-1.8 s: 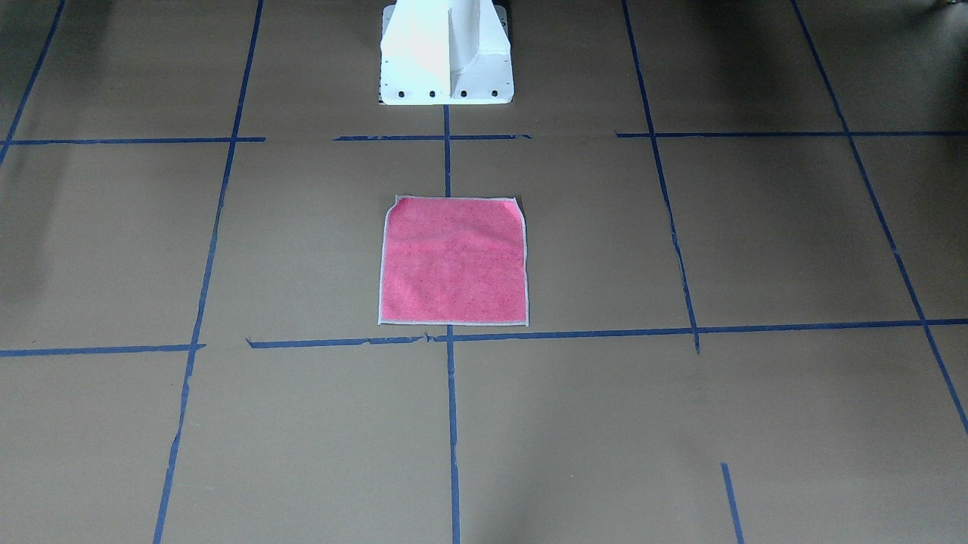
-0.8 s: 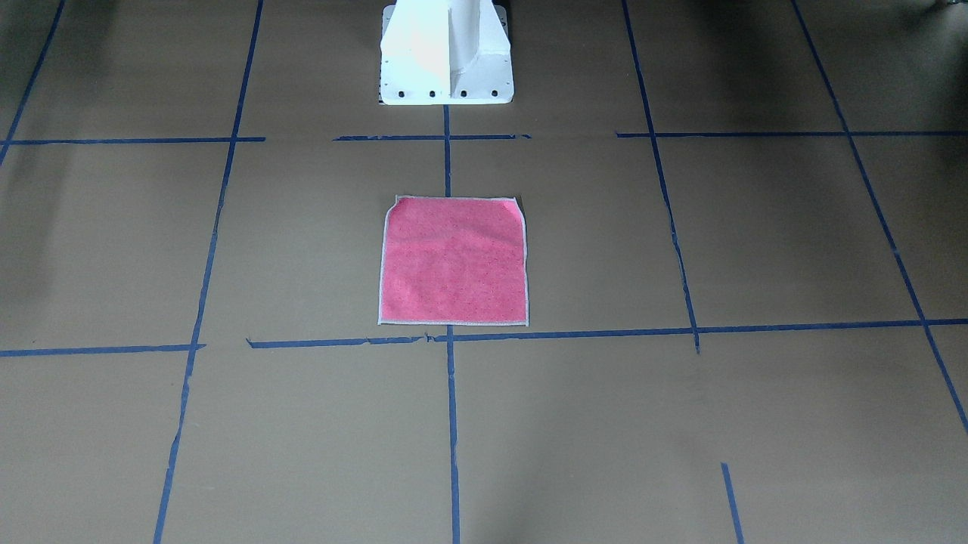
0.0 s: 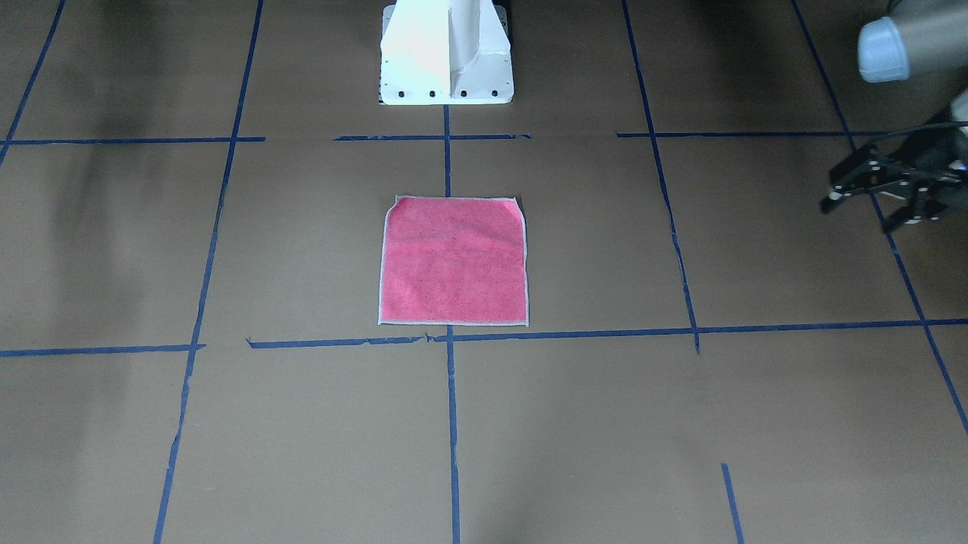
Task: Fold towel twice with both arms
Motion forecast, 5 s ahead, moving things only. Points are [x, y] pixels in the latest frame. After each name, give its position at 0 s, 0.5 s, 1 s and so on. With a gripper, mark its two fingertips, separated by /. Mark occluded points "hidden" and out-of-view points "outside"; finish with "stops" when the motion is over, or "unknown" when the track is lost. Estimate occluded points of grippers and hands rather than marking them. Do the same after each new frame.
robot's left gripper: [877, 229]/[820, 211] [723, 225]/[668, 213] [607, 208]/[554, 204] [558, 192]/[507, 193] [540, 197]/[491, 200] [533, 203]/[492, 208] [517, 209]/[508, 210] [514, 210]/[514, 210] [513, 209]/[513, 209] [513, 209]/[513, 209] [508, 200]/[508, 200]
robot's right gripper: [1, 229]/outside [173, 234]/[112, 246] [325, 211]/[270, 216] [387, 188]/[335, 187] [404, 185]/[362, 182] [412, 197]/[372, 193] [413, 197]/[372, 193] [412, 198]/[374, 193] [415, 205]/[382, 201] [400, 205]/[397, 205] [397, 195]/[396, 195]

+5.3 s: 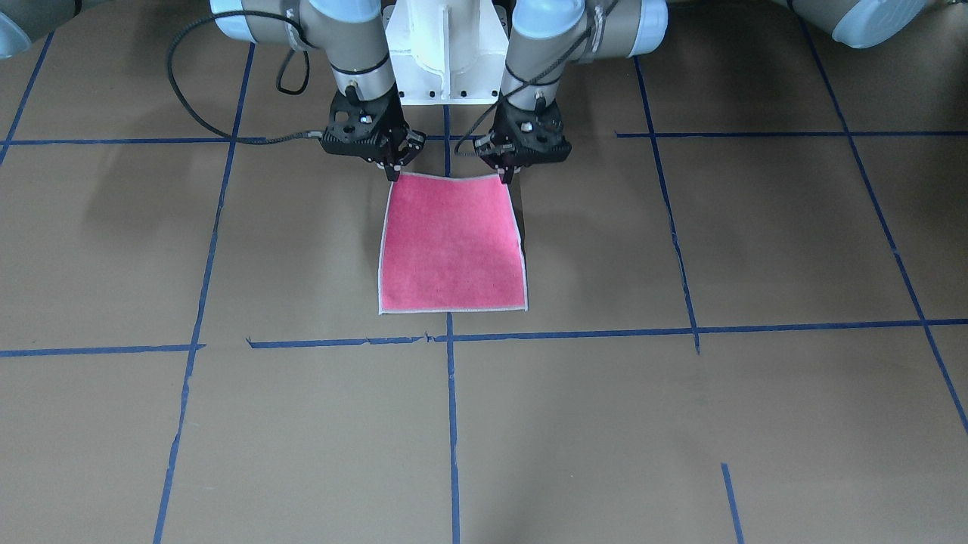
robot's left gripper: [502, 171]/[502, 171] [509, 153]/[509, 153] [521, 187]/[520, 187] [523, 222]/[523, 222] [524, 238]/[524, 238] [535, 261]/[517, 265] [556, 260]/[504, 271] [551, 242]/[502, 247] [535, 227]/[497, 233] [530, 228]/[500, 233] [528, 230]/[503, 234]
robot's right gripper: [393, 173]/[393, 173] [388, 169]/[388, 169] [378, 194]/[378, 193] [382, 224]/[382, 224] [383, 247]/[383, 247] [390, 275]/[385, 273] [399, 290]/[348, 278] [353, 281]/[295, 278] [274, 270]/[210, 276] [248, 265]/[184, 274] [248, 265]/[183, 273]

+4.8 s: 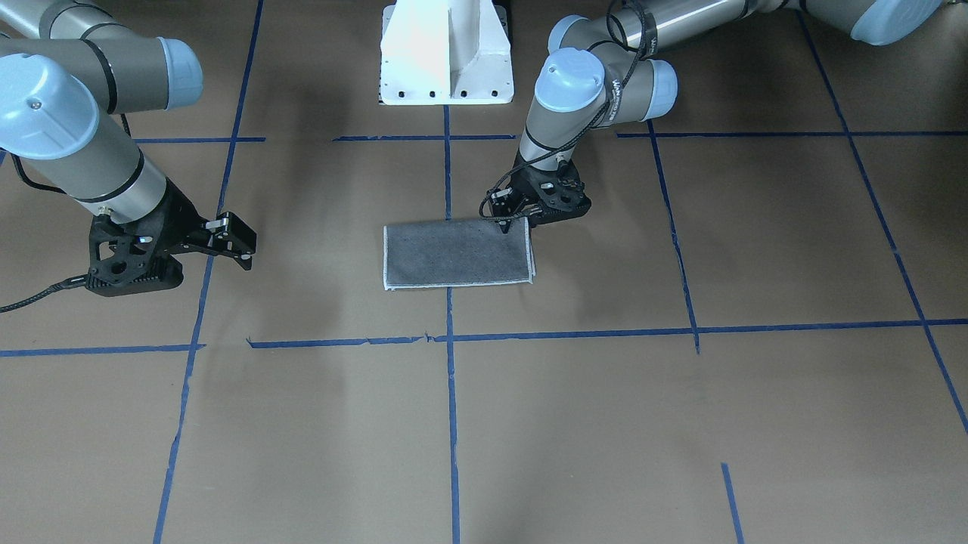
pink and grey towel: [458, 254] [458, 253] [457, 253] [445, 255] [427, 260] [413, 262] stops
robot's left gripper: [528, 229]/[503, 234] [521, 231]/[510, 234] [506, 229]/[505, 229] [451, 236]/[450, 237] [388, 251]/[387, 252] [367, 249]/[363, 250] [387, 248]/[345, 255] [502, 261]/[443, 261] [714, 273]/[653, 259] [928, 256]/[865, 235] outside
robot's right gripper: [247, 265]/[183, 273] [248, 265]/[183, 273] [223, 269]/[157, 279] [178, 272]/[110, 285] [168, 272]/[100, 285] [167, 272]/[99, 285] [167, 271]/[99, 285] [116, 267]/[46, 284] outside outside outside

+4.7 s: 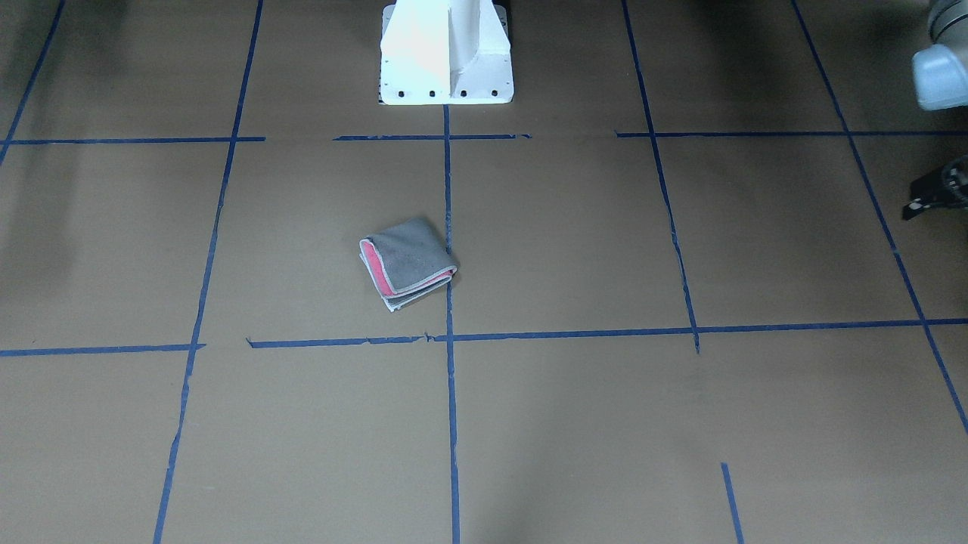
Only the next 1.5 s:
robot's left gripper: outside/[913, 217] outside outside outside

